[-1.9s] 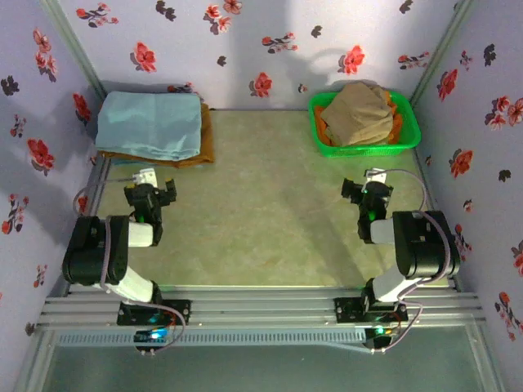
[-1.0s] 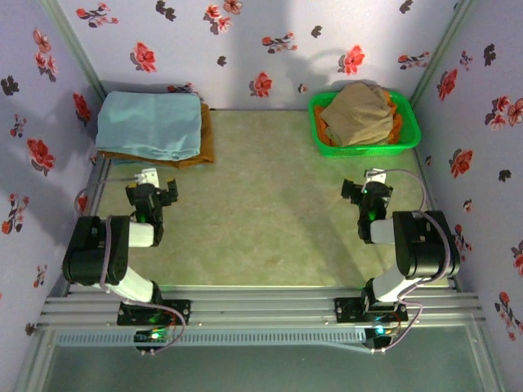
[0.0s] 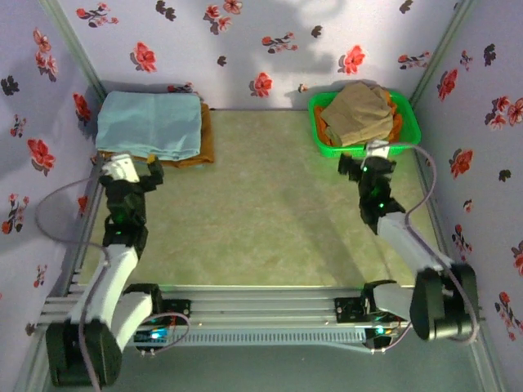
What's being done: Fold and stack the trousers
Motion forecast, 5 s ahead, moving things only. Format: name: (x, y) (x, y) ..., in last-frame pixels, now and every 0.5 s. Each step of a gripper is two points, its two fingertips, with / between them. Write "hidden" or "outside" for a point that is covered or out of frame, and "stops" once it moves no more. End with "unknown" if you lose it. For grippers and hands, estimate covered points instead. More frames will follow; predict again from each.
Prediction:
khaki trousers: (358, 117) (358, 117) (358, 117) (357, 117) (337, 116) (318, 114) (293, 170) (293, 174) stops
robot's left gripper: (115, 164)/(148, 156) (114, 176)/(139, 161) (158, 198)/(177, 184) (163, 199)/(181, 185) (167, 199)/(182, 184) (161, 189)/(177, 175) (148, 197)/(165, 180) (180, 220)/(203, 207) (211, 240)/(237, 239) (222, 241)/(223, 241) (217, 231)/(230, 233)
robot's right gripper: (350, 155)/(381, 160) (368, 114)/(395, 132) (359, 124)/(379, 139) (358, 128)/(358, 128) (345, 88)/(346, 89) (313, 97)/(314, 98) (224, 171)/(244, 166) (330, 153)/(358, 165) (319, 170)/(338, 186) (326, 175)/(327, 175) (330, 160)/(330, 160)

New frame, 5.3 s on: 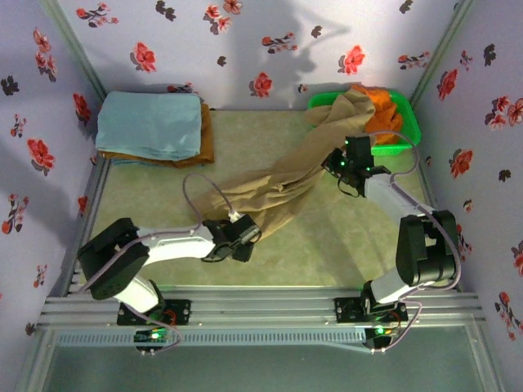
khaki trousers: (292, 174) (291, 186) (290, 198) (289, 211) (255, 203) (255, 202) (257, 202) (257, 202) (255, 209) (253, 216) (252, 221)
robot's left gripper: (225, 242)/(245, 248) (221, 226)/(222, 226) (197, 201)/(198, 202) (197, 204)/(199, 204) (161, 206)/(162, 206) (159, 204)/(182, 186) (179, 214)/(209, 205) (187, 235)/(214, 226) (165, 228)/(189, 212) (169, 228)/(193, 213) (164, 228)/(188, 214)
robot's right gripper: (327, 162)/(328, 162) (334, 154)/(334, 154) (351, 154)/(352, 154) (366, 165)/(366, 165) (266, 126)/(281, 132) (296, 154)/(316, 160) (283, 205)/(303, 215) (284, 214)/(285, 214) (268, 256)/(285, 258) (308, 232)/(317, 233) (318, 239)/(337, 242)

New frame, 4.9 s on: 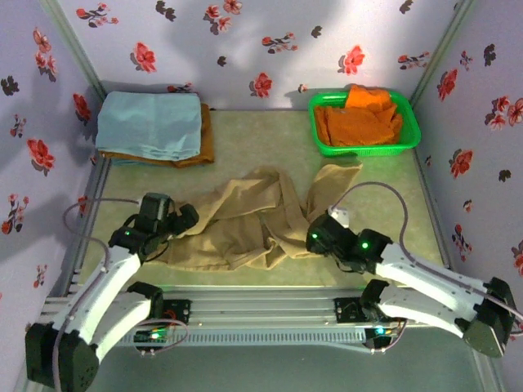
khaki trousers: (252, 221) (251, 221) (251, 221) (247, 219) (240, 216) (239, 217) (235, 213) (235, 215) (234, 215) (236, 216) (241, 221)
robot's left gripper: (166, 229)/(191, 214) (172, 240)/(191, 232) (184, 226)/(184, 225) (172, 201)/(174, 201) (134, 188)/(135, 187) (138, 190)/(139, 189) (144, 187)/(145, 186) (143, 196)/(144, 195) (144, 198)/(145, 196) (141, 203)/(142, 201) (135, 206)/(136, 205)
robot's right gripper: (314, 238)/(334, 240) (314, 246)/(334, 247) (321, 239)/(322, 239) (337, 215)/(338, 215) (378, 183)/(379, 183) (368, 176)/(369, 176) (332, 163)/(353, 167) (361, 213)/(371, 222) (347, 218)/(351, 223) (361, 214)/(361, 214) (376, 198)/(376, 198)

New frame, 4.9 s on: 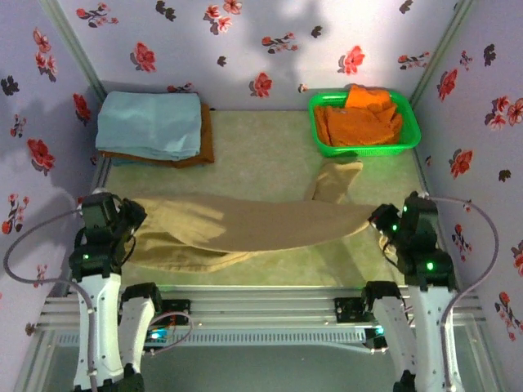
khaki trousers: (242, 224) (237, 212) (231, 201) (231, 201) (231, 201) (231, 201) (233, 202) (238, 203) (242, 205) stops
robot's left gripper: (135, 209)/(136, 208) (132, 180)/(137, 171) (159, 198)/(175, 179) (175, 243)/(193, 226) (175, 243)/(190, 230) (175, 242)/(190, 229) (174, 235)/(189, 222) (173, 230)/(188, 217) (175, 230)/(190, 217) (183, 226)/(196, 214) (187, 224)/(201, 212)
robot's right gripper: (379, 209)/(379, 210) (326, 108)/(339, 118) (343, 158)/(359, 170) (340, 197)/(354, 208) (350, 206)/(350, 207) (337, 191)/(346, 200) (349, 190)/(349, 190) (370, 200)/(371, 200) (359, 184)/(376, 193) (363, 231)/(374, 242) (368, 230)/(371, 234)

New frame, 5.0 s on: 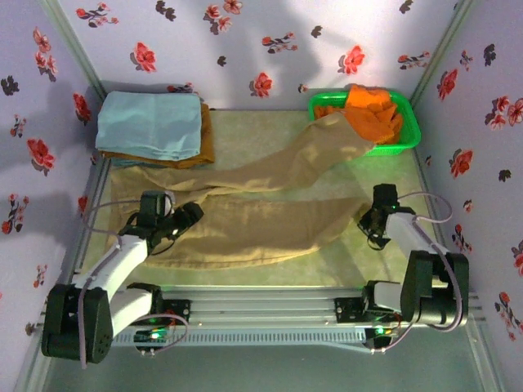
robot's left gripper: (187, 224)/(201, 212) (188, 221)/(202, 209) (191, 219)/(204, 208) (215, 249)/(232, 244) (205, 255)/(222, 248) (198, 245)/(214, 236) (203, 240)/(220, 233) (208, 239)/(225, 232) (208, 236)/(225, 229) stops
robot's right gripper: (368, 230)/(371, 234) (397, 196)/(397, 196) (406, 202)/(420, 224) (366, 232)/(376, 248) (366, 232)/(372, 242) (375, 221)/(376, 221) (342, 162)/(354, 172) (356, 203)/(367, 212) (366, 213)/(366, 214) (398, 217)/(398, 217) (421, 233)/(424, 244)

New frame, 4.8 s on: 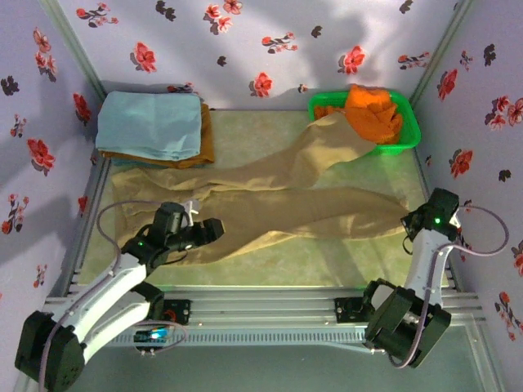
khaki trousers: (249, 202) (253, 205) (253, 205) (256, 211) (256, 211) (256, 212) (255, 224) stops
robot's left gripper: (209, 232)/(223, 227) (204, 237)/(219, 230) (195, 234)/(204, 224) (180, 258)/(186, 247) (189, 213)/(198, 203) (187, 222)/(192, 215) (182, 245)/(186, 238) (169, 213)/(180, 196) (169, 213)/(180, 196) (175, 202)/(176, 202) (171, 165)/(171, 165)
robot's right gripper: (414, 227)/(415, 231) (388, 215)/(395, 226) (342, 218)/(342, 219) (346, 244)/(346, 244) (334, 200)/(335, 200) (328, 204)/(329, 205) (339, 232)/(339, 233) (321, 174)/(332, 185) (308, 180)/(310, 183) (311, 182)/(311, 182) (319, 193)/(319, 193)

